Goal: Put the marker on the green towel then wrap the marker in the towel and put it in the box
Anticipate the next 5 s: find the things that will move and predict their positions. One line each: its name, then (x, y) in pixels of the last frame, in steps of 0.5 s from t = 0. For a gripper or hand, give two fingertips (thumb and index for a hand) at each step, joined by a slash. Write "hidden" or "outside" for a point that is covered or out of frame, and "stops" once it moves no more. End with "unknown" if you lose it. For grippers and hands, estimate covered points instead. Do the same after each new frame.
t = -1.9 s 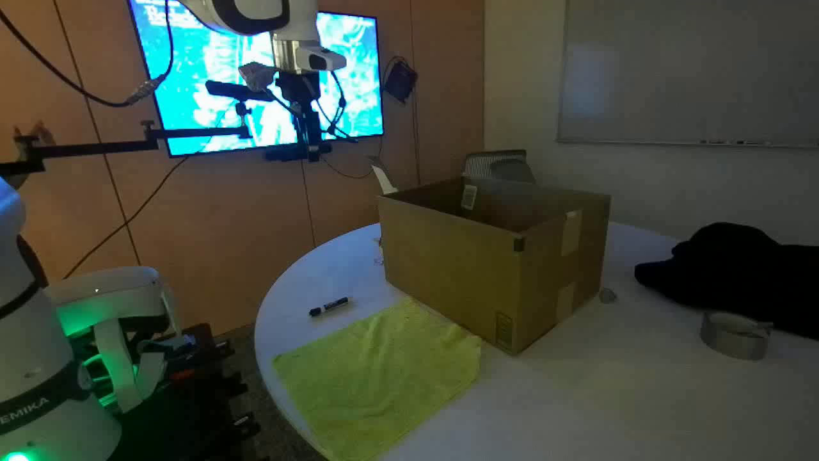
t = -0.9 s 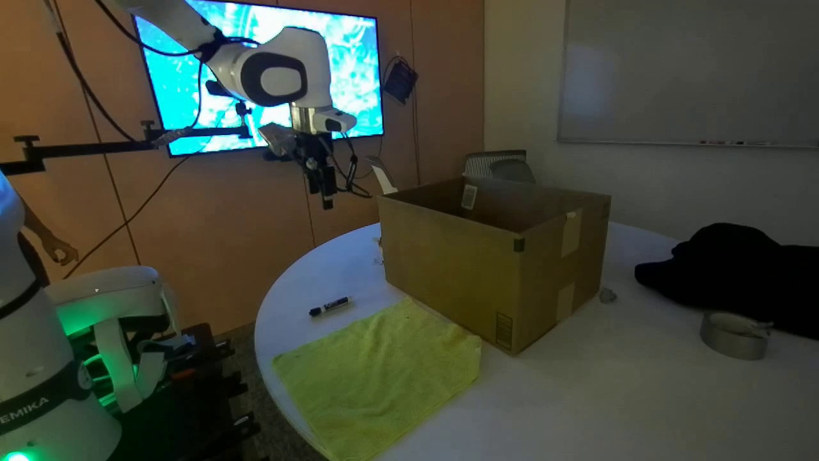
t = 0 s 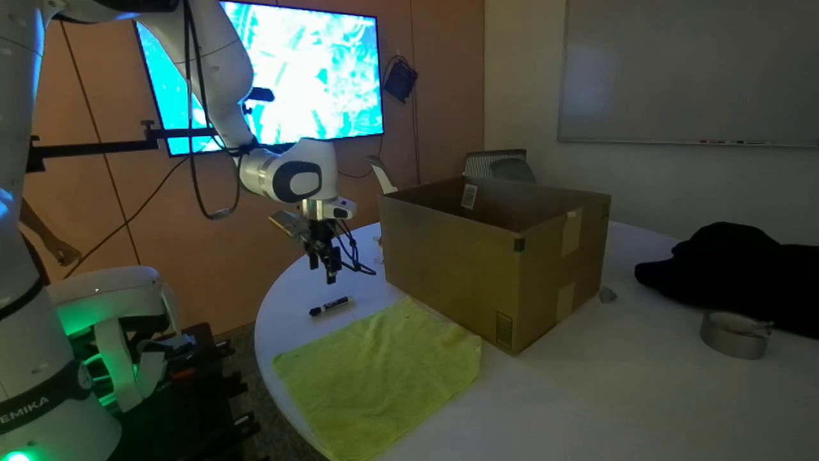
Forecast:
black and white marker: (331, 306) (331, 306) (331, 306) (331, 306) (336, 306) (354, 306) (371, 306) (381, 332) (381, 350) stops
gripper: (331, 282)/(315, 269) (344, 299)/(329, 285) (345, 310)/(330, 296) (343, 314)/(329, 303) (337, 308)/(333, 306) (350, 299)/(346, 297) (378, 308)/(375, 306) (388, 335)/(385, 332) (387, 354)/(383, 350) (395, 348)/(385, 337) (375, 322)/(362, 310)

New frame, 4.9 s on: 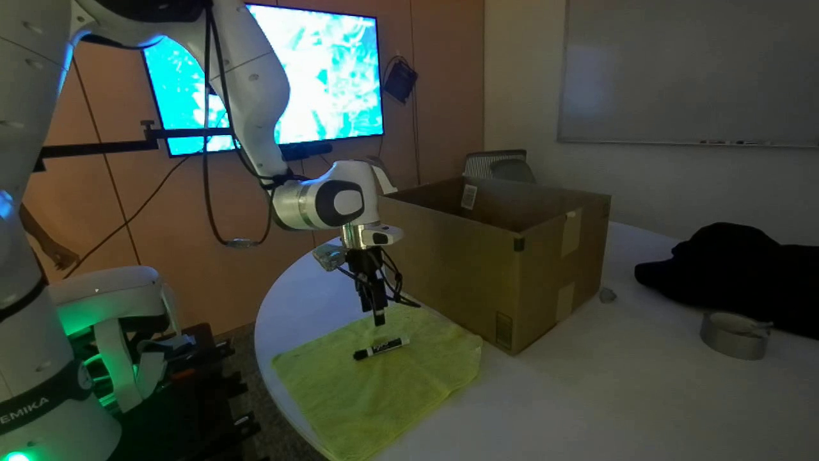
yellow-green towel: (377, 375) (377, 375) (377, 375) (377, 374) (367, 362) (370, 361) (372, 359) (372, 364) stops
gripper: (380, 324)/(367, 312) (352, 323)/(338, 309) (354, 333)/(339, 317) (353, 338)/(340, 321) (346, 330)/(341, 323) (345, 322)/(343, 319) (358, 305)/(357, 302) (363, 332)/(363, 329) (360, 350)/(361, 339) (356, 346)/(360, 322) (329, 370)/(332, 339)

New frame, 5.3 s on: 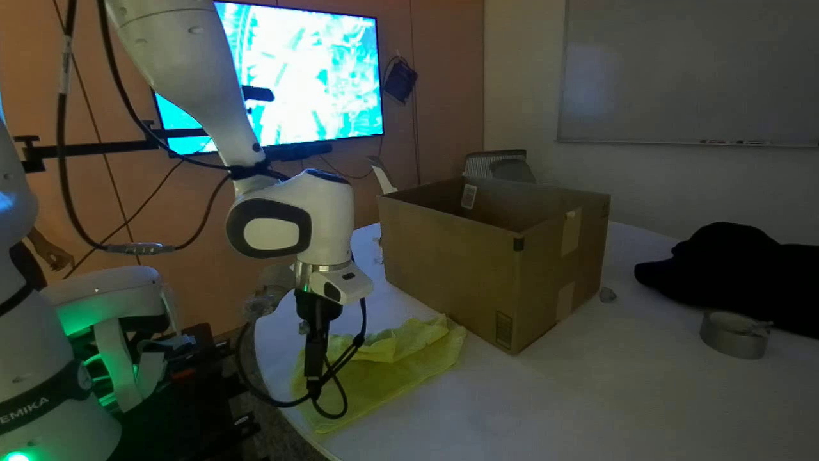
yellow-green towel: (372, 370) (372, 370) (372, 368) (379, 359) (388, 350) (397, 338) (412, 326) (420, 340) (424, 340) (412, 344) (390, 353)
gripper: (315, 386)/(319, 353) (312, 402)/(310, 367) (315, 411)/(310, 382) (320, 391)/(318, 385) (334, 360)/(332, 357) (362, 310)/(361, 307) (387, 286)/(386, 283) (416, 320)/(417, 317) (428, 319)/(432, 308) (438, 312)/(454, 282) (441, 263)/(457, 227)

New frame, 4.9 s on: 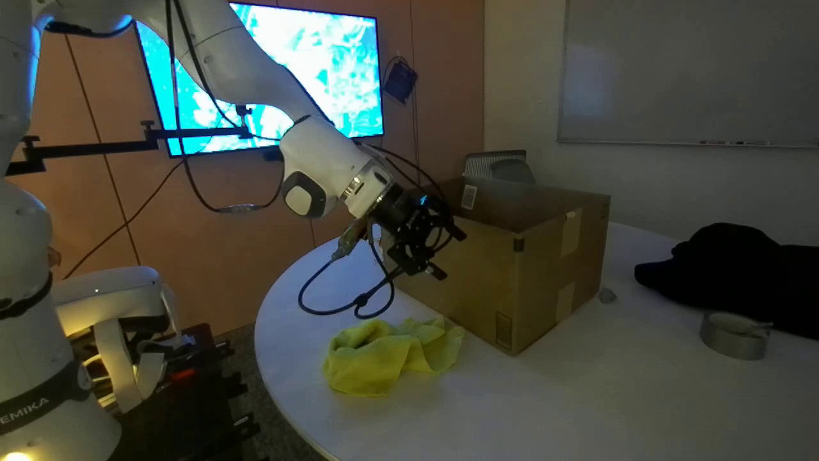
black and white marker: hidden hidden hidden hidden hidden hidden hidden (369, 333) (373, 299) (379, 225) (402, 162)
yellow-green towel: (390, 353) (390, 353) (390, 353) (390, 353) (390, 353) (390, 353) (387, 351) (384, 348) (388, 319) (397, 251) (417, 188)
human hand: (49, 268)/(59, 264) (51, 268)/(62, 263) (52, 268)/(65, 262) (52, 267)/(64, 261) (51, 265)/(65, 260) (51, 265)/(66, 260) (52, 266)/(68, 260) (53, 266)/(69, 261) (59, 265)/(76, 260) (70, 260)/(88, 255) (73, 256)/(93, 251)
gripper: (446, 277)/(463, 241) (406, 262)/(418, 230) (363, 303)/(373, 273) (349, 343)/(355, 317) (375, 335)/(374, 313) (379, 356)/(380, 332) (371, 369)/(371, 349) (368, 356)/(368, 351) (374, 325)/(374, 322) (386, 245)/(385, 243) (406, 166)/(405, 165)

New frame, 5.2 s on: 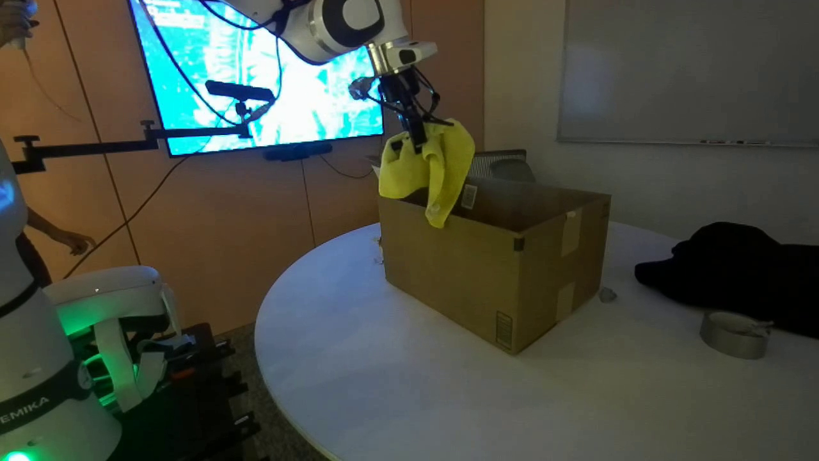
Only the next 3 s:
human hand: (72, 255)/(92, 250) (72, 255)/(93, 250) (73, 256)/(93, 250) (70, 258)/(90, 252) (58, 267)/(74, 263) (51, 273)/(65, 276) (46, 276)/(61, 274)
gripper: (423, 156)/(422, 155) (457, 179)/(455, 177) (471, 199)/(464, 190) (468, 180)/(458, 171) (417, 152)/(406, 147) (353, 162)/(345, 156) (323, 220)/(314, 204)

